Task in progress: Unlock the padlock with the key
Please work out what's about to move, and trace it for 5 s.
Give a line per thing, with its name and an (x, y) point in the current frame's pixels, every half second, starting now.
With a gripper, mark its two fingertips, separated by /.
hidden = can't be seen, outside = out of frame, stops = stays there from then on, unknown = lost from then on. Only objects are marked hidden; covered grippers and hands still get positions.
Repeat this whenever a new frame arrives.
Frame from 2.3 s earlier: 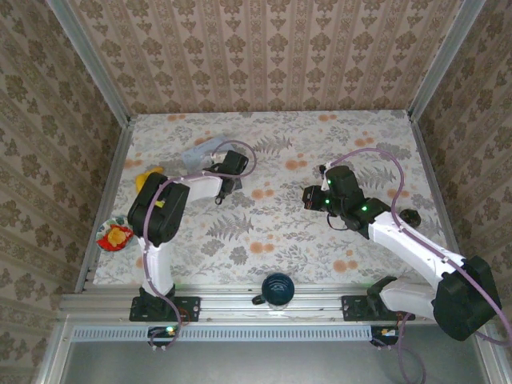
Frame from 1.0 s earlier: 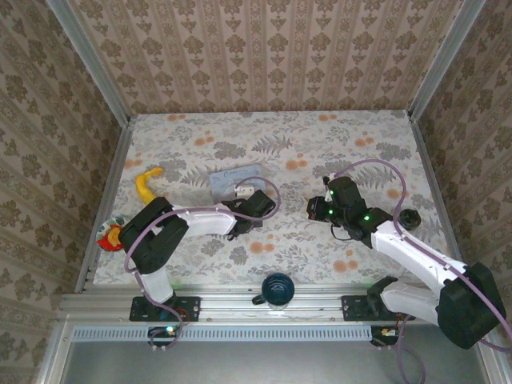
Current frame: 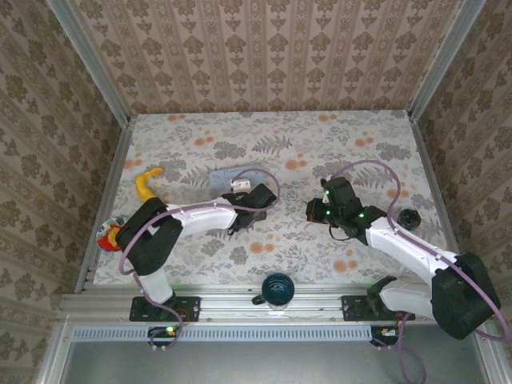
light blue box: (238, 185) (238, 184) (237, 184) (237, 183) (237, 183) (236, 182) (237, 182) (251, 180) (266, 181) (265, 179) (262, 177)
small key: (306, 203) (306, 201) (306, 201) (306, 201) (306, 201) (306, 201) (305, 201) (302, 212) (291, 218) (295, 215) (300, 212)
robot's left gripper: (229, 209)/(255, 206) (226, 214)/(249, 210) (228, 217)/(251, 212) (231, 212)/(250, 207) (235, 211)/(247, 208) (237, 209)/(249, 206) (241, 208)/(248, 206) (259, 208)/(266, 206) (272, 208)/(279, 205) (270, 210)/(282, 205) (255, 205)/(270, 202)
robot's right gripper: (309, 208)/(310, 208) (309, 208)/(309, 208) (308, 206)/(308, 206) (308, 206)/(308, 206) (308, 206)/(308, 206) (308, 205)/(308, 205) (308, 205)/(308, 205) (306, 216)/(306, 216) (292, 222)/(293, 222) (299, 218)/(299, 218) (302, 217)/(303, 217)

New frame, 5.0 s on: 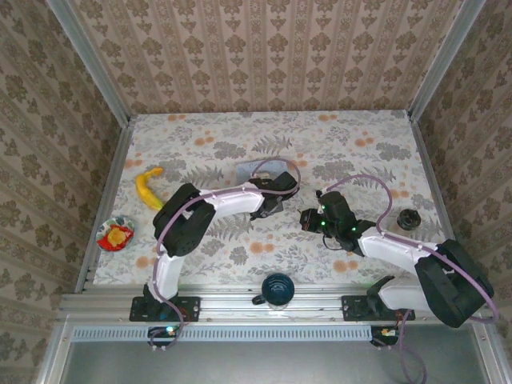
light blue box: (262, 178) (261, 176) (261, 176) (266, 178) (272, 181) (276, 182) (277, 181) (277, 180) stops
robot's left gripper: (256, 206)/(271, 203) (255, 202)/(267, 201) (260, 203)/(268, 203) (265, 205)/(273, 204) (278, 212)/(285, 210) (284, 210)/(290, 206) (286, 207)/(292, 203) stops

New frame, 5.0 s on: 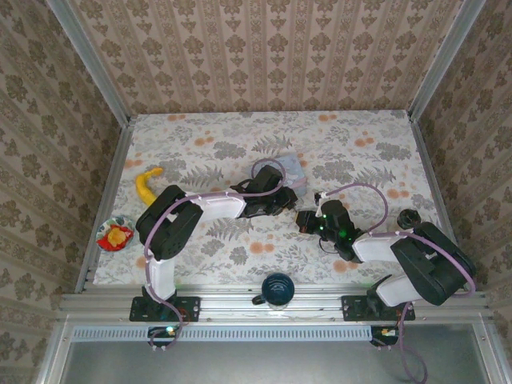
small key: (297, 211) (295, 209) (295, 208) (296, 206) (297, 205) stops
robot's right gripper: (297, 215)/(298, 215) (296, 213)/(296, 213) (295, 212)/(295, 212) (296, 210)/(297, 210) (297, 209)/(297, 209) (296, 208)/(296, 208) (296, 207)/(297, 207) (296, 206)/(296, 206) (299, 206)/(299, 206) stops

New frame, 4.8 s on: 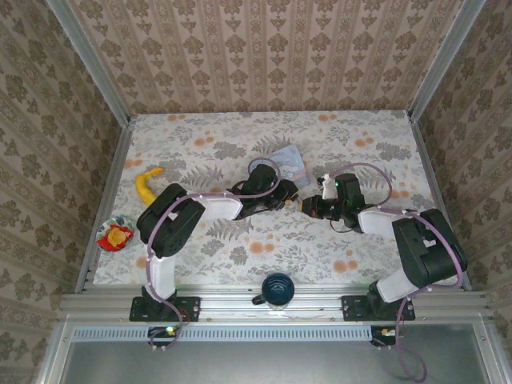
small key: (298, 201) (300, 202) (301, 203) (300, 203) (299, 202) (298, 201) (298, 201) (298, 202) (299, 203) (302, 215) (302, 207)
robot's right gripper: (300, 206)/(301, 206) (301, 207)/(302, 207) (304, 209)/(304, 209) (302, 208)/(303, 208) (300, 207)/(300, 207) (300, 206)/(301, 206) (299, 205)/(300, 205) (300, 207)/(300, 207) (300, 207)/(300, 207) (305, 220)/(305, 220) (305, 211)/(306, 211)

